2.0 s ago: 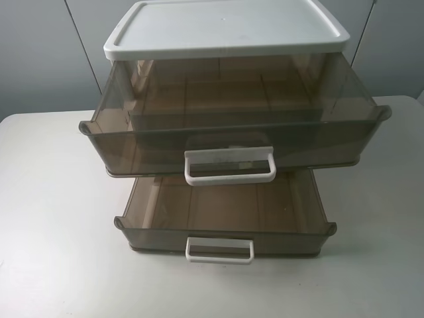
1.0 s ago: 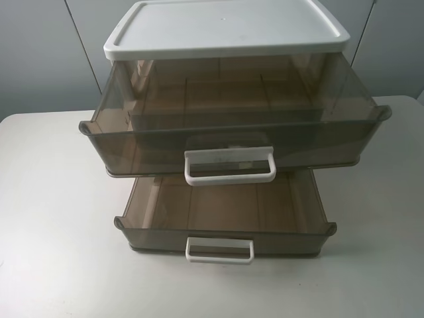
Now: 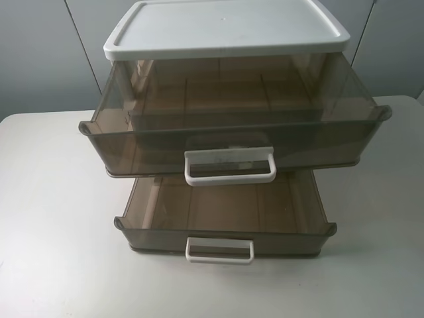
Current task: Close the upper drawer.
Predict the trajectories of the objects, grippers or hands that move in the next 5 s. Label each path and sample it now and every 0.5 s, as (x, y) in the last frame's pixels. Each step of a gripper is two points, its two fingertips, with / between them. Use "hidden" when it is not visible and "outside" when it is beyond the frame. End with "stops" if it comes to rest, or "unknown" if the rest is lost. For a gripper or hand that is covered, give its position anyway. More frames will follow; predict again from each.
translucent brown drawer with white handle: (233, 114) (233, 114) (233, 114) (233, 114) (234, 109) (229, 98) (225, 87) (224, 84) stops
black robot gripper: outside (313, 21)/(294, 118) (211, 143)/(220, 254) (226, 162)/(233, 258) (228, 154)/(234, 245) (209, 132)/(212, 220) (202, 101)/(204, 182) (195, 90)/(196, 168) (189, 86)/(188, 164) (189, 83)/(188, 161) (205, 77)/(202, 155)

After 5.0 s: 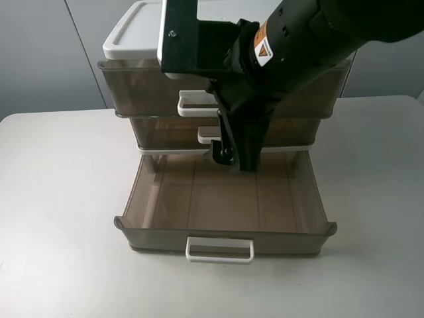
black robot gripper: (207, 77)/(203, 155) (209, 79)/(200, 154) (223, 97)/(215, 168) (221, 91)/(213, 159) (218, 87)/(210, 153) (241, 92)/(232, 159) (334, 99)/(316, 181) (423, 106)/(396, 203) outside outside outside

